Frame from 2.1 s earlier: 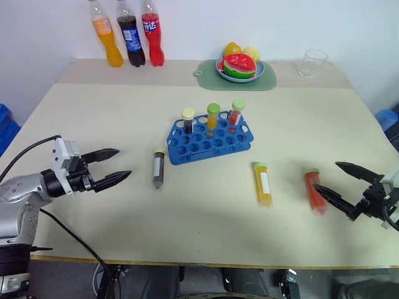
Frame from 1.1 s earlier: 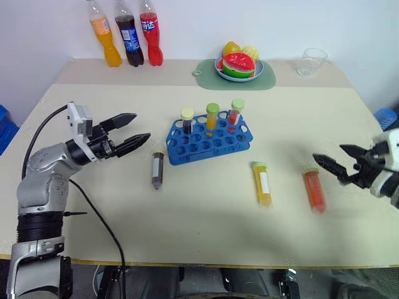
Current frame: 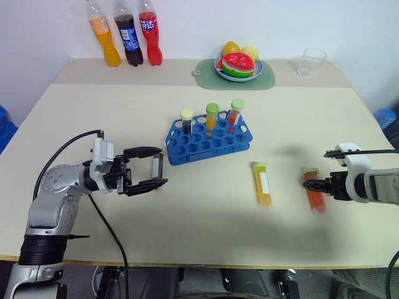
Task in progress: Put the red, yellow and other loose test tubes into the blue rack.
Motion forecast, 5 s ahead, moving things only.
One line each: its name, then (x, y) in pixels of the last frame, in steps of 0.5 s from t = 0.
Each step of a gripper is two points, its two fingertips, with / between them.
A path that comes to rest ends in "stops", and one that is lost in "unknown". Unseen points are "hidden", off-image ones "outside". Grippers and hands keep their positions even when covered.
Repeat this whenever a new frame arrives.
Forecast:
red test tube with green cap: (315, 191) (294, 169) (250, 123) (238, 119) (237, 121) (234, 127) (238, 130) (243, 131) stops
yellow test tube with green cap: (262, 185) (260, 184) (262, 185) (262, 185) (259, 185) (255, 184) (257, 183) (261, 184) (260, 184) (254, 182) (244, 168)
left gripper: (163, 150)/(168, 180) (156, 149)/(164, 178) (151, 142)/(161, 168) (145, 138)/(157, 163) (144, 138)/(156, 163) (144, 138)/(157, 163) (147, 140)/(160, 164) (153, 141)/(165, 164) (155, 142)/(167, 165) (152, 145)/(165, 168) (152, 145)/(165, 168)
right gripper: (303, 184)/(308, 186) (282, 163)/(292, 158) (241, 117)/(256, 112) (230, 111)/(245, 108) (229, 113)/(244, 110) (226, 116)/(242, 110) (240, 129)/(252, 125) (259, 149)/(265, 151) (248, 172)/(256, 172) (242, 177)/(254, 175) (230, 163)/(242, 156)

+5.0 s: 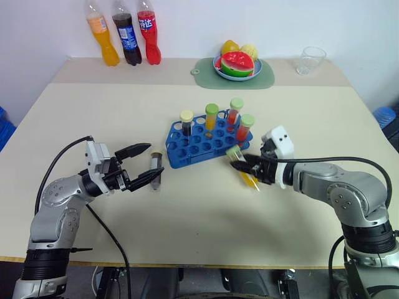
yellow test tube with green cap: (244, 168) (215, 121) (218, 123) (214, 125) (211, 125) (215, 125) (227, 130) (249, 161) (266, 178) (279, 170) (268, 168)
left gripper: (152, 145)/(165, 168) (147, 141)/(161, 163) (143, 142)/(158, 162) (141, 140)/(156, 161) (141, 141)/(156, 161) (142, 142)/(157, 161) (146, 141)/(160, 160) (147, 142)/(162, 161) (149, 144)/(164, 163) (149, 147)/(164, 166) (149, 148)/(165, 166)
right gripper: (230, 163)/(242, 156) (204, 113)/(220, 107) (208, 114)/(223, 108) (204, 117)/(218, 111) (199, 117)/(213, 111) (204, 116)/(217, 111) (214, 123)/(228, 117) (234, 157)/(245, 147) (254, 178)/(265, 163) (264, 177)/(280, 161) (254, 169)/(267, 157)

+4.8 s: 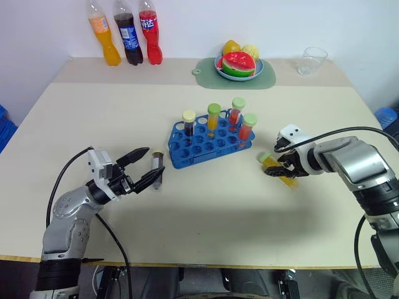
yellow test tube with green cap: (279, 171) (252, 163) (230, 137) (220, 126) (217, 128) (213, 131) (218, 136) (216, 136) (224, 136) stops
dark brown test tube with cream cap: (158, 169) (157, 169) (156, 169) (155, 170) (153, 170) (152, 171) (153, 170) (152, 170) (158, 168) (158, 168) (148, 163)
left gripper: (150, 148)/(165, 167) (149, 147)/(165, 165) (147, 144)/(163, 163) (142, 145)/(158, 164) (142, 144)/(155, 165) (142, 145)/(155, 165) (126, 137)/(147, 146) (152, 143)/(150, 147) (165, 153)/(162, 159) (165, 155)/(155, 159) (154, 148)/(146, 152)
right gripper: (264, 172)/(277, 160) (240, 164)/(251, 153) (220, 133)/(233, 126) (210, 120)/(225, 115) (207, 122)/(222, 118) (203, 126)/(218, 120) (213, 148)/(229, 126) (245, 160)/(257, 135) (246, 161)/(259, 136) (247, 180)/(255, 151) (247, 184)/(254, 154)

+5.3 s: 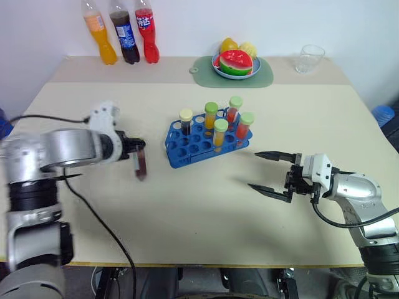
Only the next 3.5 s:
red test tube with green cap: (243, 130) (250, 131) stops
yellow test tube with green cap: (219, 136) (226, 137) stops
dark brown test tube with cream cap: (140, 159) (166, 142) (198, 135) (206, 136) (203, 136) (201, 138) (201, 142) (201, 145)
left gripper: (146, 143)/(141, 146) (168, 129)/(170, 134) (193, 124)/(204, 131) (199, 127)/(214, 135) (196, 126)/(210, 133) (195, 128)/(209, 136) (192, 128)/(208, 143) (181, 130)/(200, 148)
right gripper: (247, 184)/(254, 154) (255, 180)/(266, 151) (267, 176)/(281, 150) (272, 177)/(288, 151) (272, 176)/(289, 150) (272, 174)/(290, 148) (270, 169)/(289, 147) (271, 166)/(292, 148)

